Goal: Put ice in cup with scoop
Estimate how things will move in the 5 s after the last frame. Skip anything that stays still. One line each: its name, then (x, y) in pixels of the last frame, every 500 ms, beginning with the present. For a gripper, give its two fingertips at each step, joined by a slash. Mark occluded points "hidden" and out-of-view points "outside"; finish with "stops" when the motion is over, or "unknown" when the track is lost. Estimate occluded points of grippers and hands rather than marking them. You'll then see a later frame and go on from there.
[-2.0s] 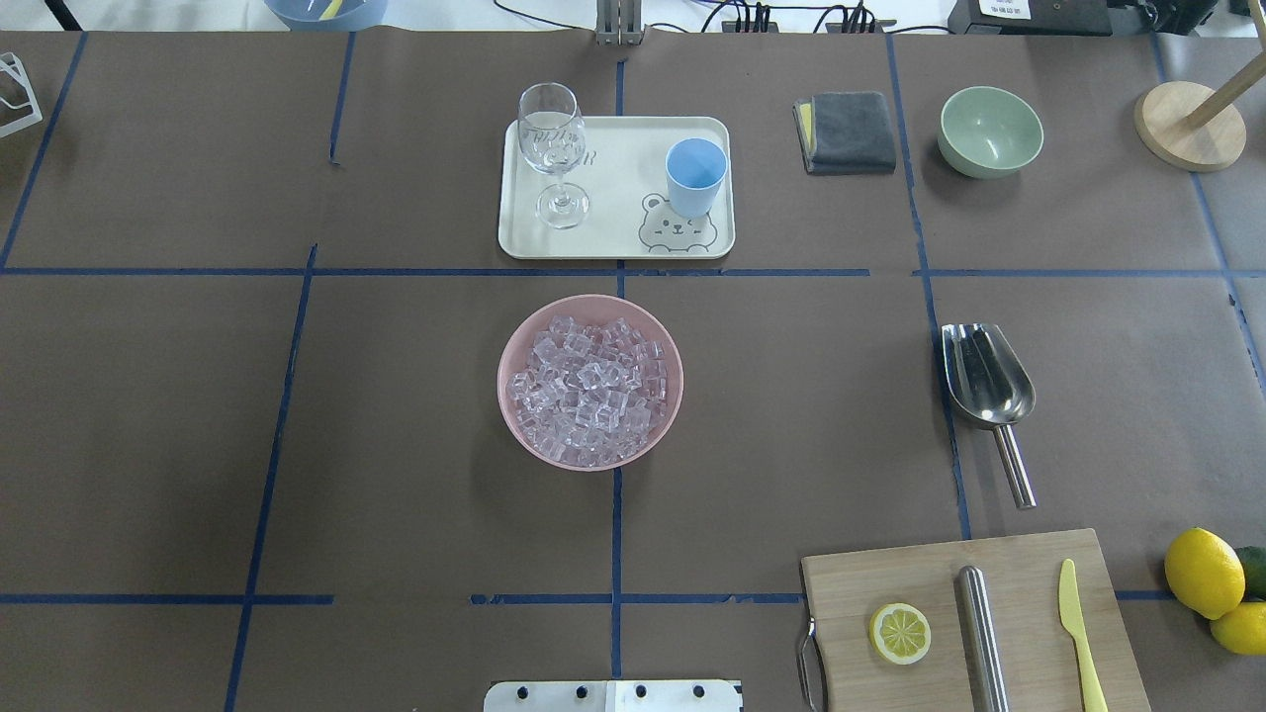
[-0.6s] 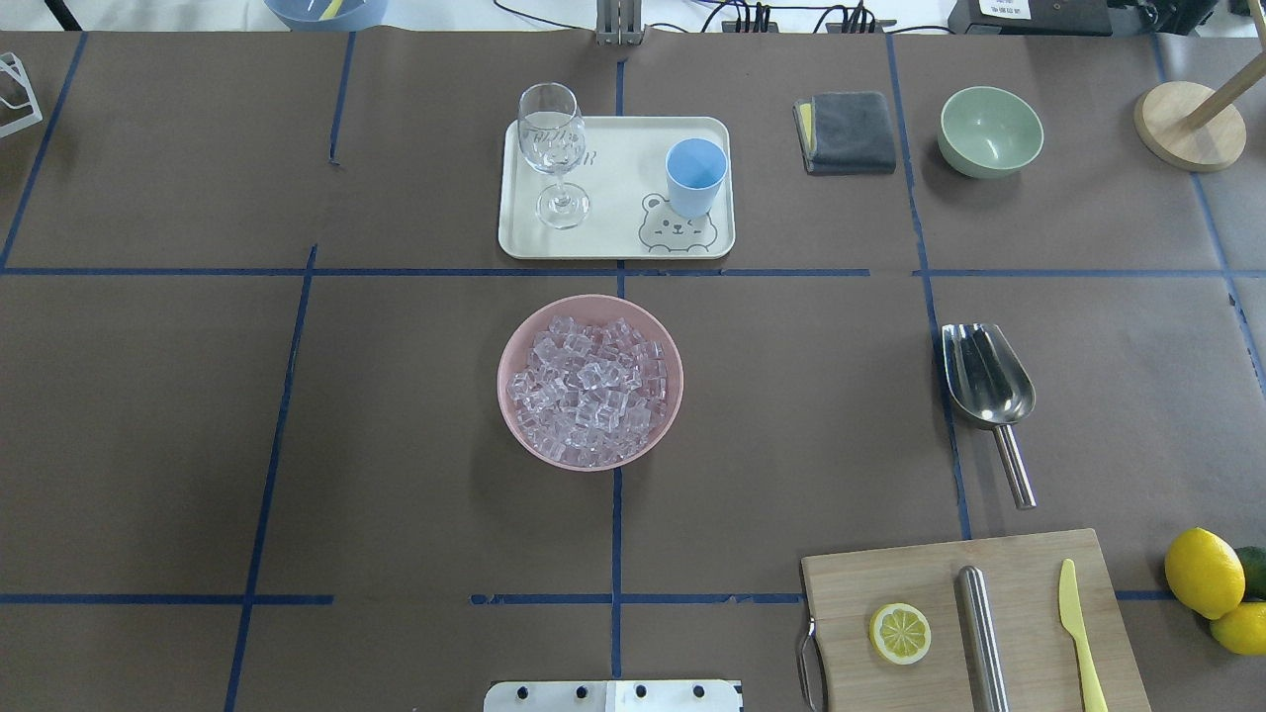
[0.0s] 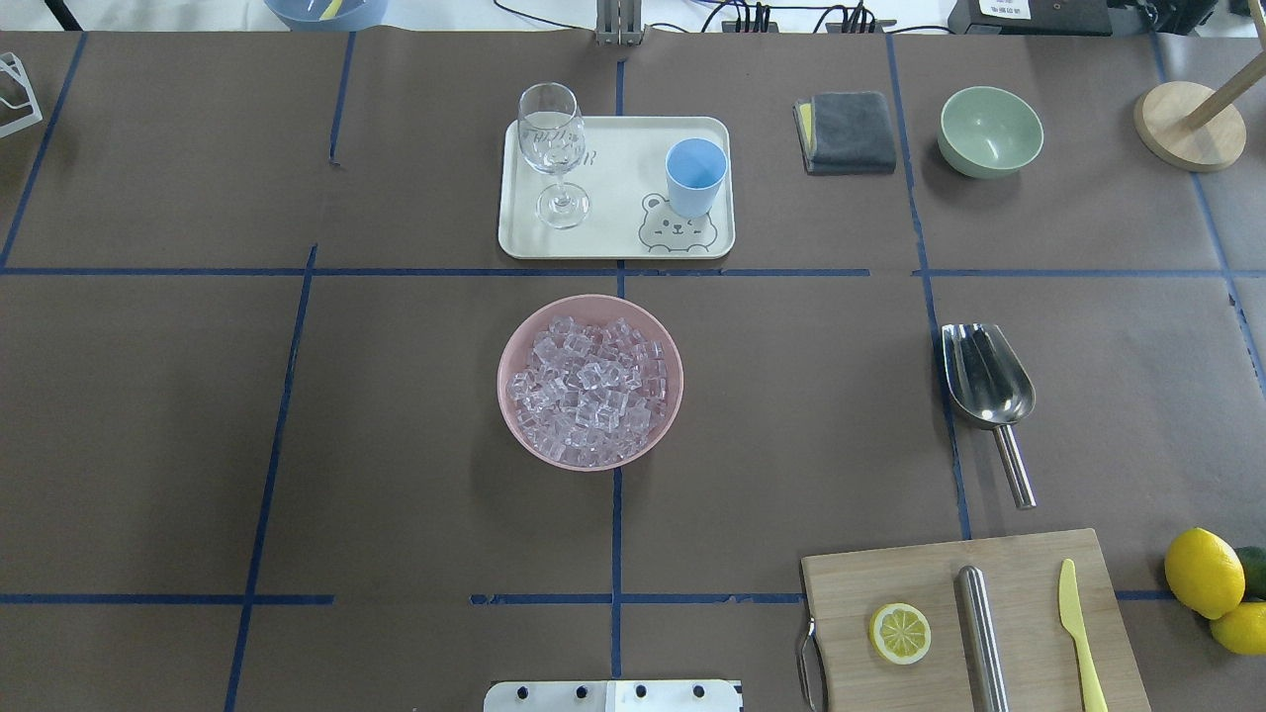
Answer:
robot's left gripper: outside outside (85, 171)/(115, 233) (297, 252)/(311, 317) (446, 348)/(456, 414) (518, 392)/(528, 458) (513, 357)/(521, 425) stops
robot's right gripper: outside outside outside outside (1263, 300)/outside (1262, 299)/outside (1261, 297)/outside (1237, 301)/outside (1119, 350)/(1198, 341) (1019, 425)/(1102, 423) (983, 469)/(1061, 466)

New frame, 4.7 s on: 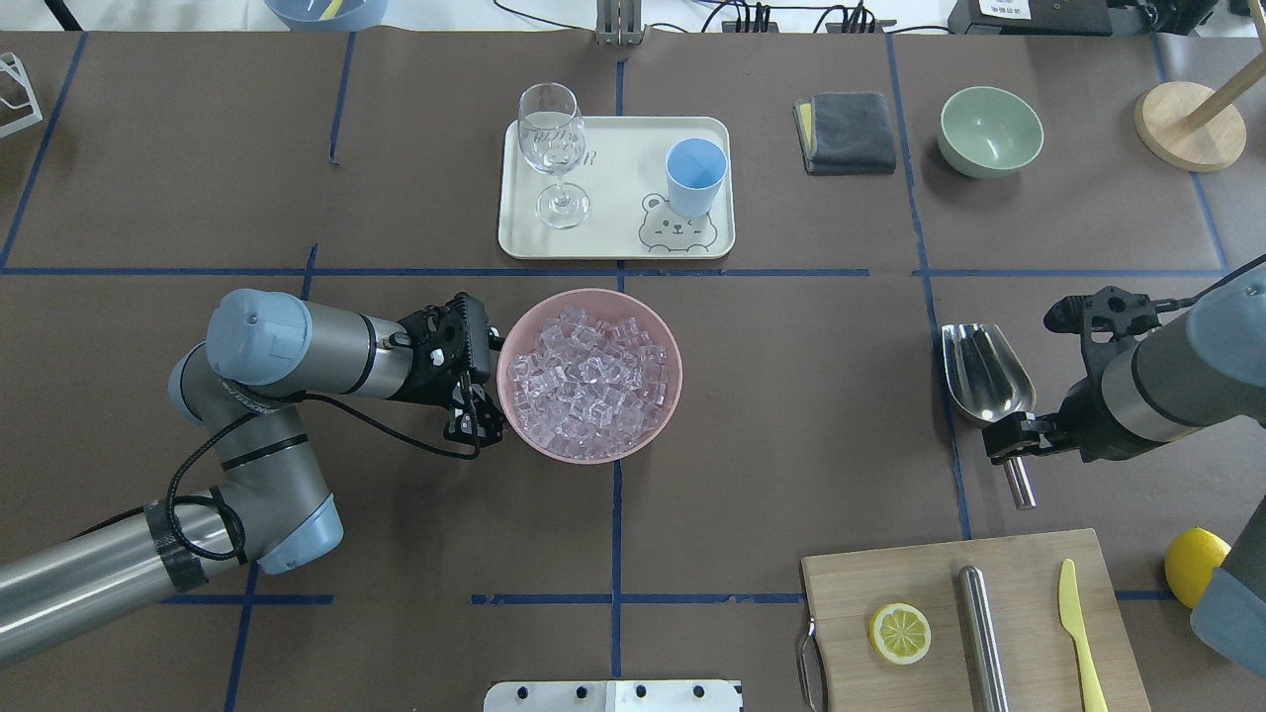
metal ice scoop: (991, 394) (991, 394) (991, 394) (991, 394) (989, 388) (923, 374) (857, 360) (807, 363) (748, 371) (703, 386) (665, 389)
robot's right gripper: (995, 455)/(1076, 453) (970, 469)/(1043, 465) (981, 473)/(1023, 470) (989, 476)/(1016, 474) (994, 471)/(1011, 470) (977, 465)/(996, 462) (905, 450)/(923, 440) (866, 450)/(882, 436) (820, 453)/(835, 437) (783, 459)/(797, 442) (751, 461)/(764, 444)

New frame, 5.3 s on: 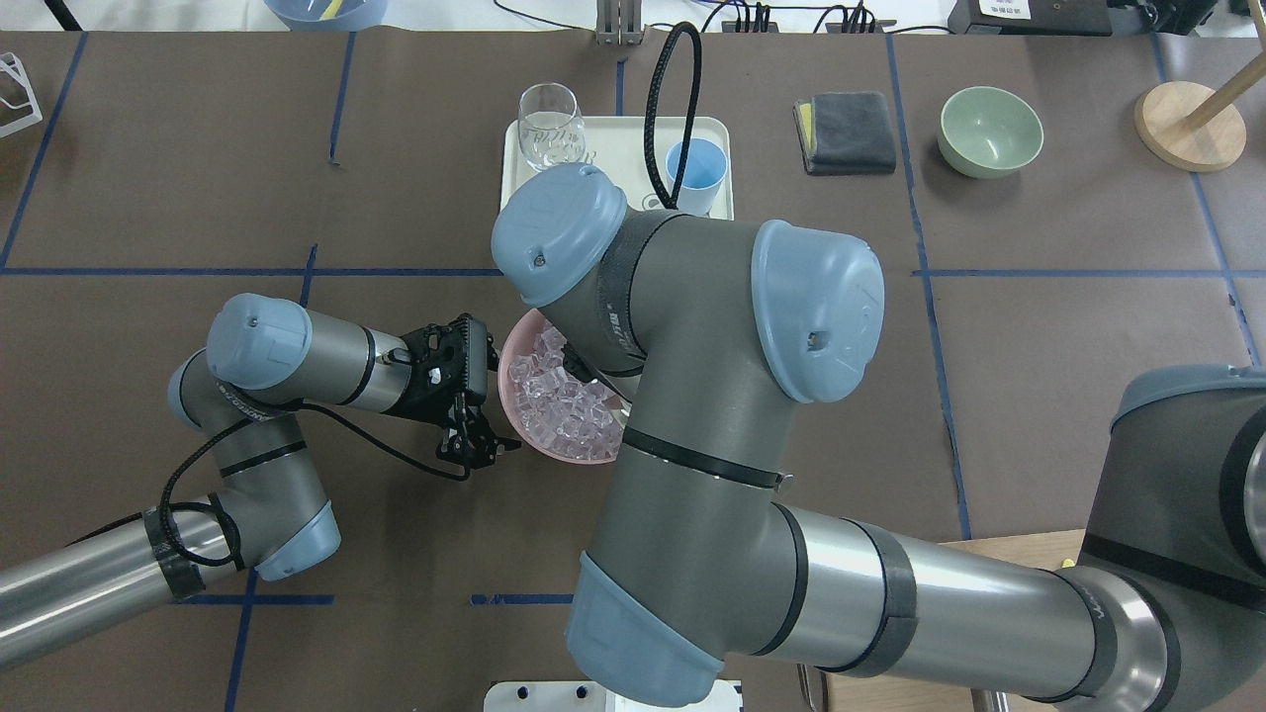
metal ice scoop: (645, 390) (643, 400) (627, 394) (615, 390) (615, 393) (634, 402) (640, 391) (641, 363) (681, 307) (712, 245) hidden
robot's right gripper: (746, 477)/(759, 460) (727, 481)/(740, 464) (705, 473)/(718, 456) (691, 463)/(703, 447) (699, 455)/(710, 439) (720, 467)/(731, 452) (714, 466)/(725, 451) (721, 444)/(733, 429) (767, 382)/(784, 370) (783, 290)/(800, 279) (840, 236)/(855, 224)

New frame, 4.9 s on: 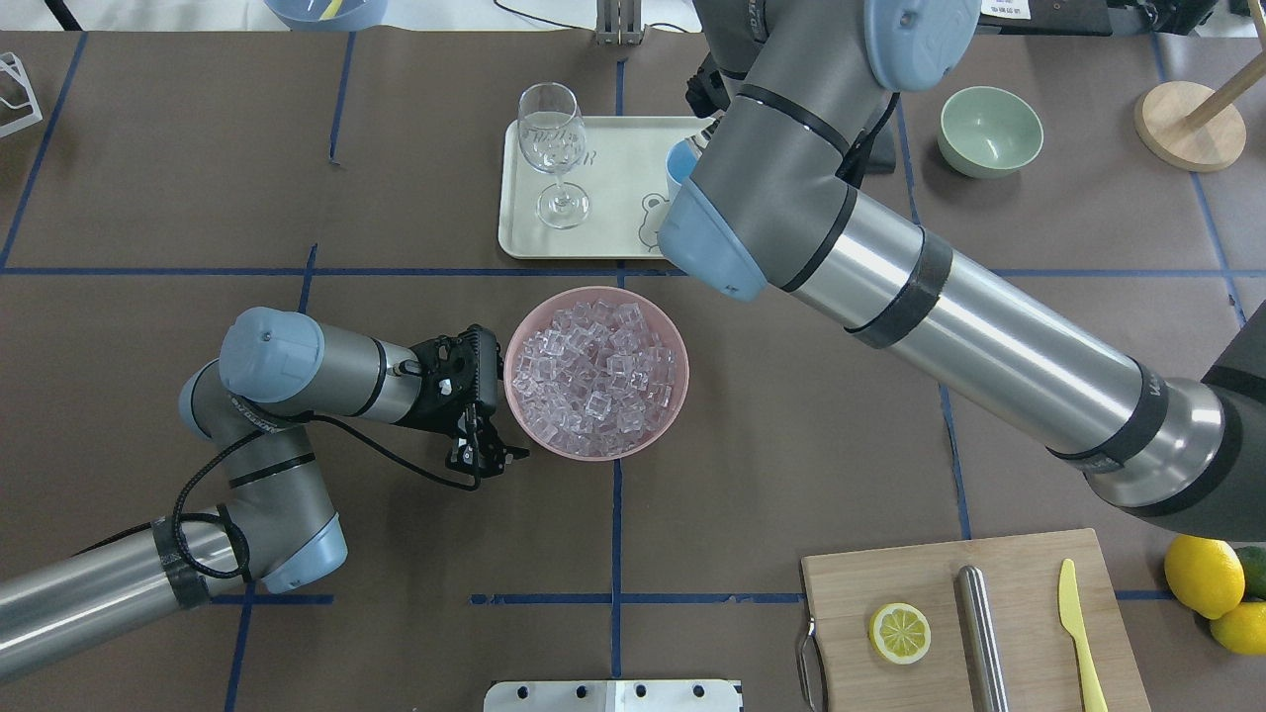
metal ice scoop: hidden hidden hidden hidden hidden hidden hidden hidden (1017, 231) (1034, 276) (1028, 343)
robot's right gripper: (828, 243)/(843, 230) (851, 225)/(865, 212) (858, 209)/(871, 194) (868, 200)/(881, 184) (870, 197)/(883, 181) (869, 195)/(882, 180) (870, 177)/(885, 163) (918, 189)/(938, 179) (1023, 300)/(1045, 295) (1051, 380)/(1072, 378) (1038, 444)/(1057, 444)

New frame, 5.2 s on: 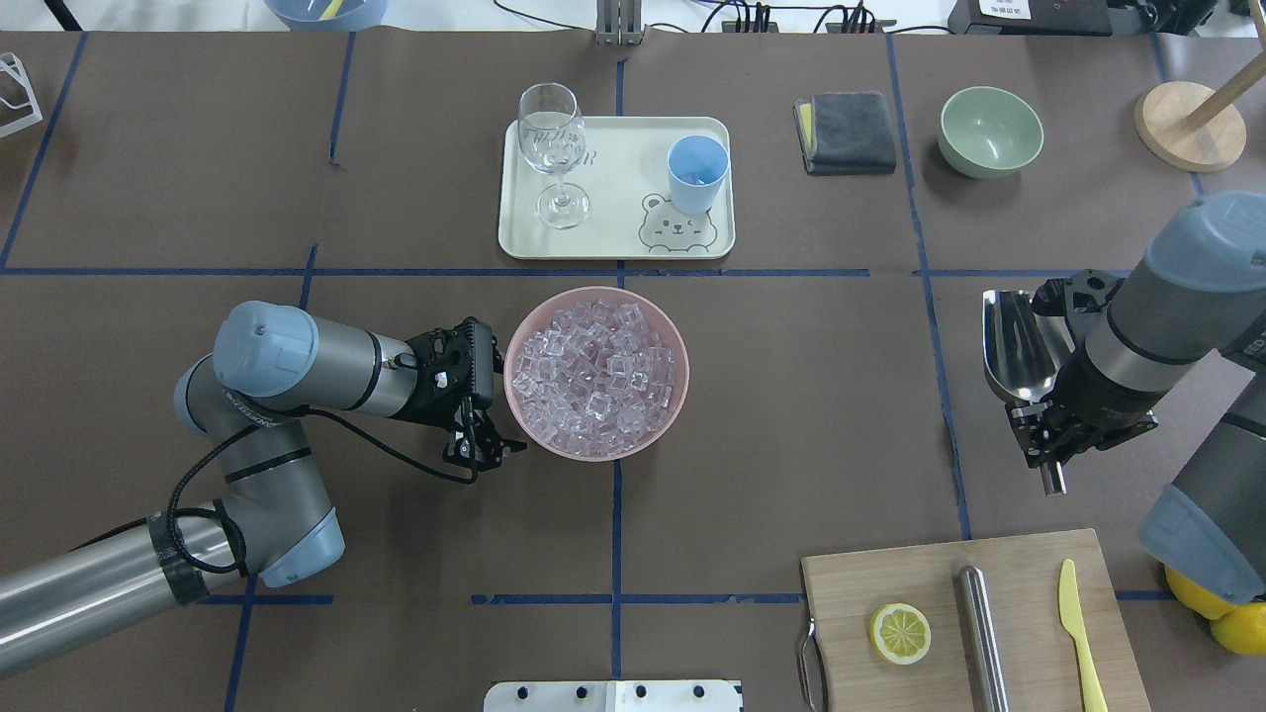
metal ice scoop: (1027, 366) (1007, 397) (994, 409) (984, 416) stops
robot's left gripper: (515, 379)/(517, 447) (514, 380)/(516, 448) (514, 380)/(516, 449) (514, 381)/(516, 450) (514, 382)/(516, 450) (515, 382)/(517, 450) (515, 379)/(517, 447) (506, 361)/(509, 430) (464, 304)/(472, 372) (285, 187)/(310, 251) (61, 90)/(113, 144)
robot's right gripper: (1029, 461)/(1048, 461) (1012, 491)/(1030, 490) (1005, 506)/(1023, 505) (995, 508)/(1014, 507) (991, 508)/(1012, 506) (955, 485)/(1031, 481) (974, 389)/(1057, 381) (1139, 308)/(1222, 286) outside outside outside

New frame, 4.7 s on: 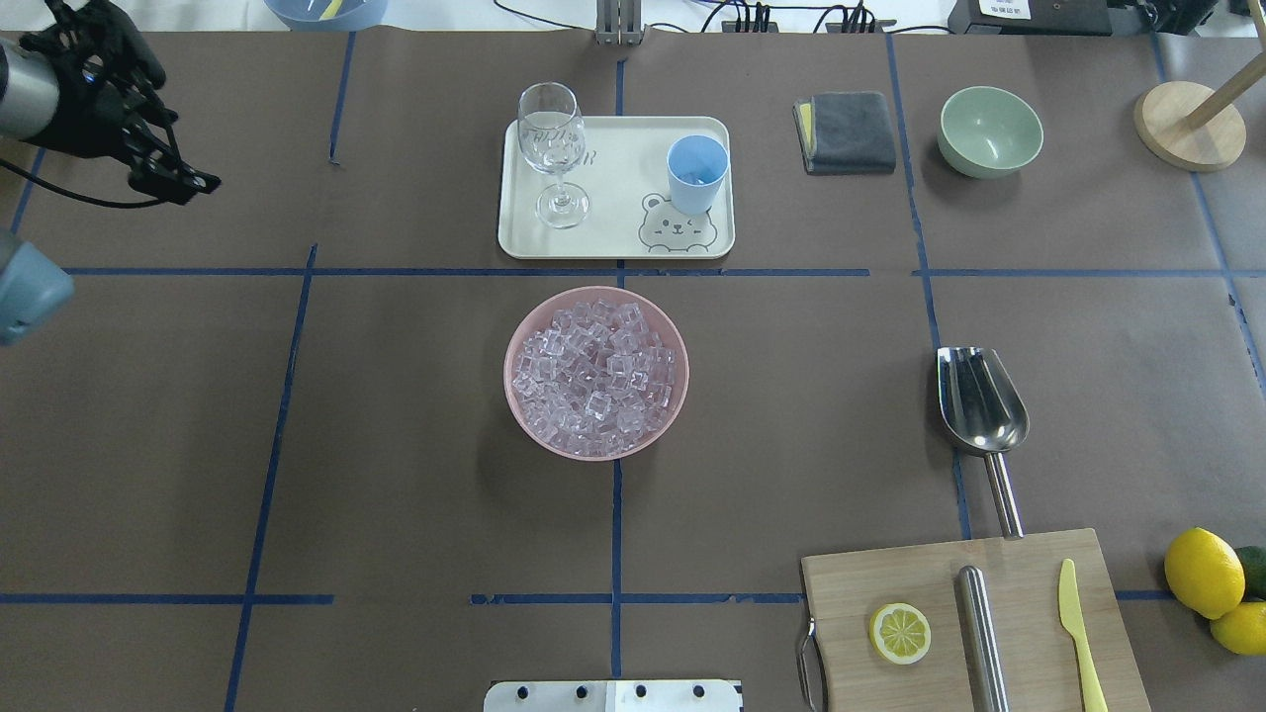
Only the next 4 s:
robot's left gripper: (182, 134)/(220, 194) outside/(8, 128) outside outside outside stops

